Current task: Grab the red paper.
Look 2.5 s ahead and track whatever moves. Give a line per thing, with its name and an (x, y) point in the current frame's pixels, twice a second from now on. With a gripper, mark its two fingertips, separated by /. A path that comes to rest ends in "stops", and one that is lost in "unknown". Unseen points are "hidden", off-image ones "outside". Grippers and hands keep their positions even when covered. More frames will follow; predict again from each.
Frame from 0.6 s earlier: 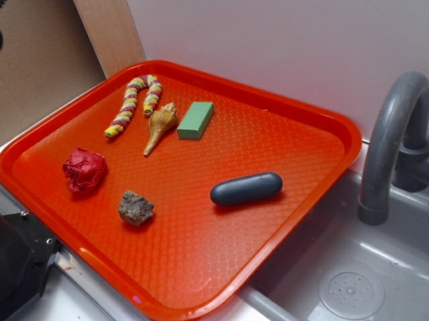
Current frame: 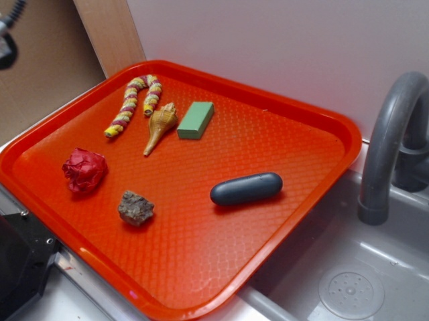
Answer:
crumpled red paper: (85, 171) (85, 173) (85, 175) (82, 169) (68, 132) (82, 62)
robot's right gripper: outside/(8, 56) (55, 85)/(88, 106) (80, 139)/(106, 166) (93, 173)/(111, 195) (73, 138)/(96, 157) (86, 52)/(118, 69)

